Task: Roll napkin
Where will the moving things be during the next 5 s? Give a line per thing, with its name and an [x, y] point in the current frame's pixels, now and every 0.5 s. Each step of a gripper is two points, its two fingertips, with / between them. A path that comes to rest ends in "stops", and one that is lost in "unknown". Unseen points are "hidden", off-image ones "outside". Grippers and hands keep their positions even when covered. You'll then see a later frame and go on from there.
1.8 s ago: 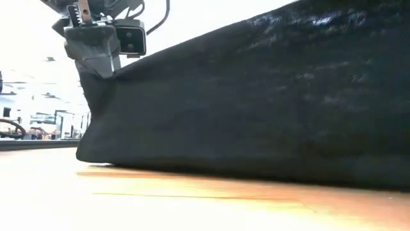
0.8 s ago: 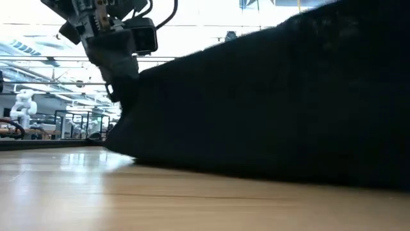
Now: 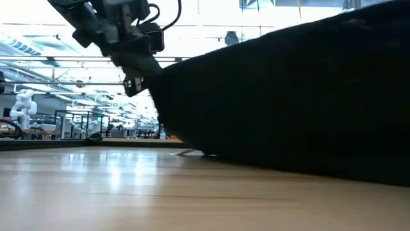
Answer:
black cloth napkin: [291, 103] [267, 114] [273, 121] [285, 126] [298, 132] [295, 164] [295, 164] [314, 135] [319, 141] [325, 147] [333, 130]
robot's left gripper: [161, 76]/[161, 75] [122, 66]/[122, 65] [135, 126]/[135, 126] [126, 98]/[126, 97] [153, 130]/[153, 129] [169, 140]/[173, 125] [170, 134]/[170, 120] [173, 164]/[174, 163] [175, 144]/[177, 142] [176, 145]/[175, 142] [177, 157]/[174, 158]

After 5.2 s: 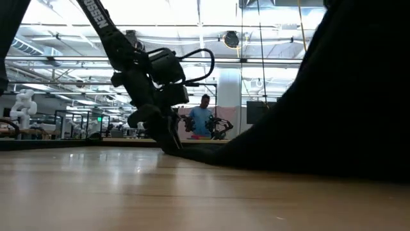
black cloth napkin: [333, 122] [333, 128] [333, 132] [338, 136] [332, 147] [323, 153] [318, 154] [315, 153] [317, 145] [322, 136] [325, 136]
robot's left gripper: [178, 154]/[175, 155] [190, 133]/[188, 128] [206, 149]/[206, 147] [211, 124]/[212, 118] [231, 100]/[229, 93] [204, 140]/[203, 138] [221, 107]/[218, 101] [176, 155]/[174, 154] [170, 157]/[165, 157] [167, 125]/[166, 122] [207, 100]/[207, 91]
robot's right gripper: [354, 2]/[354, 2] [331, 47]/[331, 47] [377, 42]/[377, 42] outside outside outside outside outside outside [373, 64]/[373, 64] [351, 68]/[351, 68]

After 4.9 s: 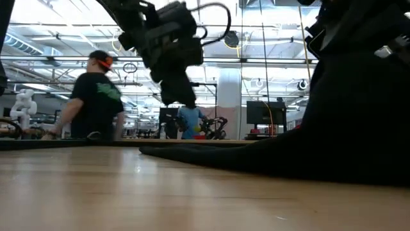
black cloth napkin: [327, 136] [320, 138] [314, 140] [307, 151] [298, 172] [208, 176] stops
robot's left gripper: [195, 106]/[194, 98] [200, 161]/[203, 158] [181, 145]/[182, 143] [171, 163]/[171, 162] [160, 165]/[155, 166] [182, 123]/[182, 120] [181, 43]/[187, 26] [182, 58]/[195, 32] [227, 49]/[251, 13] [259, 75]/[333, 2] [227, 128]/[282, 99]
robot's right gripper: [331, 65]/[331, 65] [395, 82]/[395, 82] [368, 80]/[368, 81] [361, 47]/[379, 68] [375, 108]/[391, 123] [295, 111]/[305, 127] [289, 142]/[292, 148] [275, 70]/[278, 76] [323, 74]/[324, 79] [320, 68]/[320, 73] [323, 83]/[325, 86]

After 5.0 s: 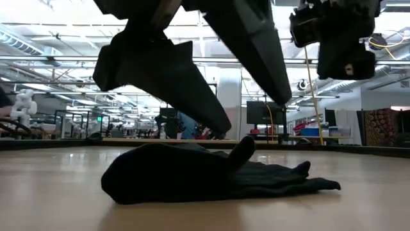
black cloth napkin: [208, 176] [208, 176] [208, 176] [208, 176] [207, 177] [205, 176] [205, 176] [205, 176] [205, 176] [206, 176] [209, 149]
robot's left gripper: [227, 128]/[282, 99] [234, 145]/[263, 139] [273, 105]/[326, 72] [223, 143]/[280, 132] [213, 165]/[237, 165] [238, 142]/[239, 142] [214, 126]/[256, 112] [266, 124]/[301, 116] [235, 151]/[261, 154] [245, 159]/[247, 160] [236, 107]/[236, 107]
robot's right gripper: [323, 83]/[325, 86] [346, 79]/[348, 83] [350, 74]/[352, 78] [345, 75]/[346, 78] [346, 75]/[347, 79] [351, 95]/[352, 99] [373, 99]/[374, 103] [374, 99]/[375, 104] [374, 99]/[375, 104] [374, 100]/[374, 104] [365, 99]/[366, 104]

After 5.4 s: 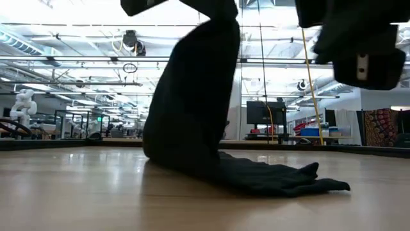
black cloth napkin: [211, 127] [204, 122] [208, 122] [234, 130] [263, 161] [263, 163] [263, 164] [261, 171] [253, 142] [270, 134] [283, 126]
robot's left gripper: [230, 20]/[230, 19] outside outside outside [207, 1]/outside [263, 37]/outside [267, 87]/[326, 37] [250, 113]/[252, 112] [220, 43]/[220, 43] [268, 8]/[268, 8] [271, 20]/[271, 19]
robot's right gripper: [316, 69]/[317, 76] [228, 82]/[230, 93] [195, 108]/[198, 117] [220, 116]/[223, 126] [249, 138]/[251, 147] [277, 150]/[278, 159] [274, 149]/[275, 158] [265, 151]/[266, 160] [302, 127]/[302, 133] [249, 113]/[252, 123] [278, 123]/[280, 133]

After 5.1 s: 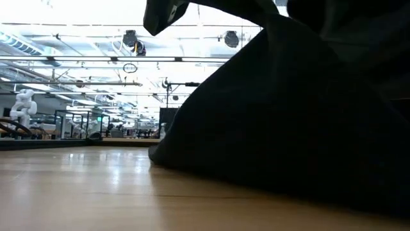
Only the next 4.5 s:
black cloth napkin: [285, 125] [282, 125] [267, 127] [281, 119] [291, 124] [309, 126] [319, 116] [321, 120] [322, 132] [324, 141]
robot's left gripper: [271, 16]/[271, 16] [268, 2]/[268, 1] outside outside outside [330, 8]/[330, 8] outside outside outside outside
robot's right gripper: [294, 123]/[296, 133] [311, 146]/[312, 158] [328, 144]/[326, 156] outside outside outside outside outside outside outside

